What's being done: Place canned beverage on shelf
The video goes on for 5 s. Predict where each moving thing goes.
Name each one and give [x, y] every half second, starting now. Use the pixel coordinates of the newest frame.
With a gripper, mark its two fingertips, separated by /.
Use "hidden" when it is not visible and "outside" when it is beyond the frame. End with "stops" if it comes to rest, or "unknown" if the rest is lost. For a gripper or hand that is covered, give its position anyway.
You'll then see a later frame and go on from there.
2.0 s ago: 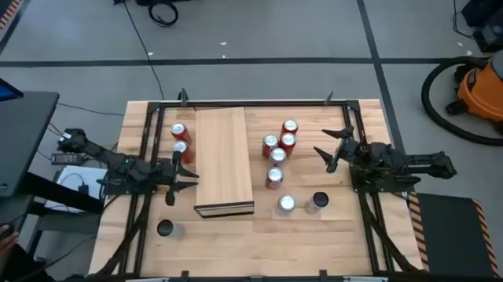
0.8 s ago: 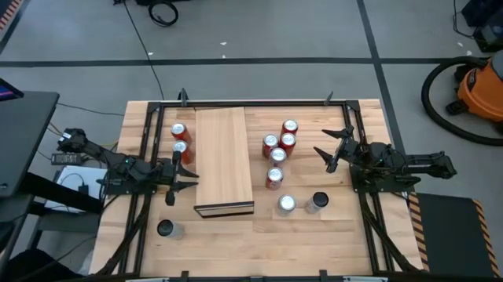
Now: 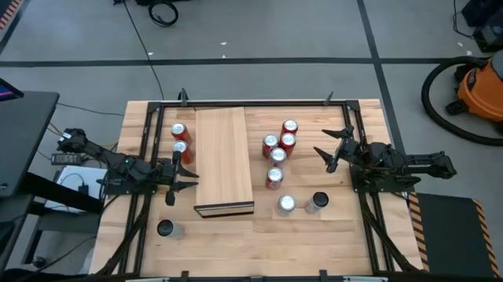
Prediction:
robot's left gripper: [199, 178]/[198, 184] [199, 178]/[198, 184] [199, 178]/[198, 184] [199, 178]/[198, 184] [199, 177]/[198, 183] [197, 174]/[196, 180] [196, 171]/[194, 176] [193, 164]/[192, 170] [195, 152]/[196, 158] [183, 147]/[186, 152] [171, 144]/[179, 155]
robot's right gripper: [313, 147]/[322, 130] [313, 147]/[322, 130] [313, 147]/[322, 130] [313, 147]/[322, 130] [313, 147]/[322, 130] [314, 147]/[321, 131] [318, 151]/[317, 139] [320, 143]/[320, 133] [319, 149]/[318, 136] [306, 135]/[311, 118] [284, 128]/[291, 110]

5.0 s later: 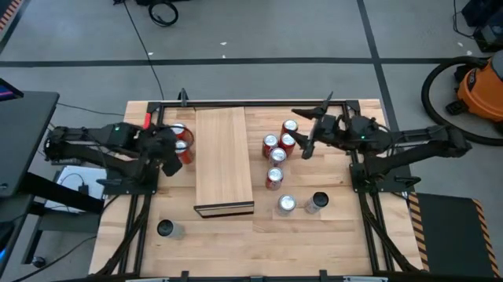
robot's left gripper: [171, 144]/[179, 155] [167, 141]/[178, 153] [168, 140]/[180, 151] [172, 139]/[184, 147] [172, 141]/[185, 147] [175, 139]/[187, 146] [177, 140]/[189, 147] [175, 143]/[187, 150] [177, 150]/[183, 161] [176, 152]/[178, 166] [170, 146]/[180, 162]
robot's right gripper: [284, 128]/[291, 110] [280, 131]/[287, 112] [280, 134]/[286, 116] stops

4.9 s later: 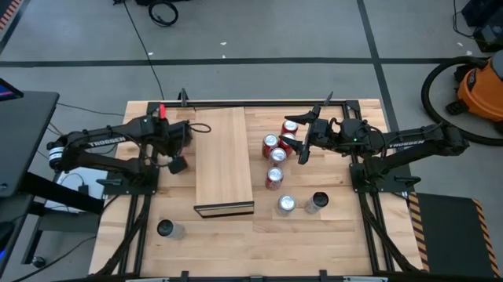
robot's left gripper: [173, 146]/[181, 163] [166, 148]/[177, 163] [163, 148]/[180, 159] [165, 153]/[181, 163] [167, 157]/[180, 167] [172, 157]/[176, 170] [168, 158]/[177, 171] [166, 160]/[180, 170] [164, 154]/[177, 165] [166, 152]/[180, 162] [170, 154]/[182, 162]

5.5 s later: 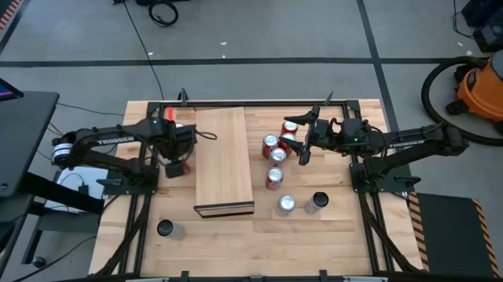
robot's left gripper: [176, 155]/[178, 167] [177, 150]/[182, 167] [163, 152]/[180, 162] [169, 156]/[184, 166] [173, 156]/[178, 169] [173, 154]/[179, 172] [169, 157]/[183, 169] [170, 157]/[183, 168] [174, 156]/[178, 170] stops

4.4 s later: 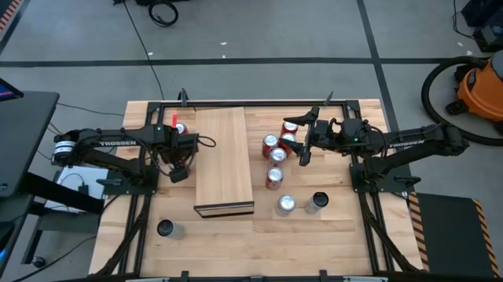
red soda can: [179, 165] [179, 165] [179, 165] [180, 157] [186, 145] [195, 131] [204, 118] stops
robot's left gripper: [174, 156]/[180, 172] [175, 155]/[182, 172] [174, 158]/[179, 173] [174, 154]/[179, 167] [185, 127]/[190, 142] [199, 112]/[202, 126] [198, 106]/[202, 122] [200, 101]/[203, 119] [195, 91]/[202, 110] [181, 104]/[187, 120] [186, 107]/[190, 116]

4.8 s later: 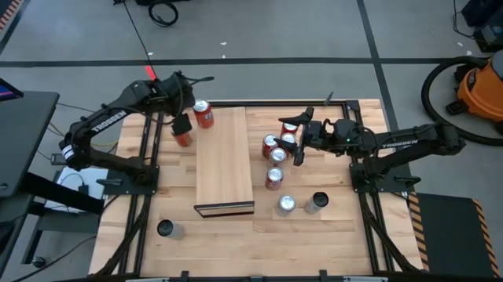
red soda can: [203, 114] [207, 113] [211, 111] [219, 109] [226, 108] [230, 108] stops
robot's left gripper: [181, 104]/[186, 116] [191, 106]/[195, 114] [197, 104]/[200, 111] [207, 106]/[209, 112] [214, 103]/[216, 109] [219, 106]/[221, 113] [221, 104]/[222, 111] [213, 107]/[215, 114] [193, 114]/[195, 120] [172, 115]/[177, 120] [170, 112]/[178, 118]

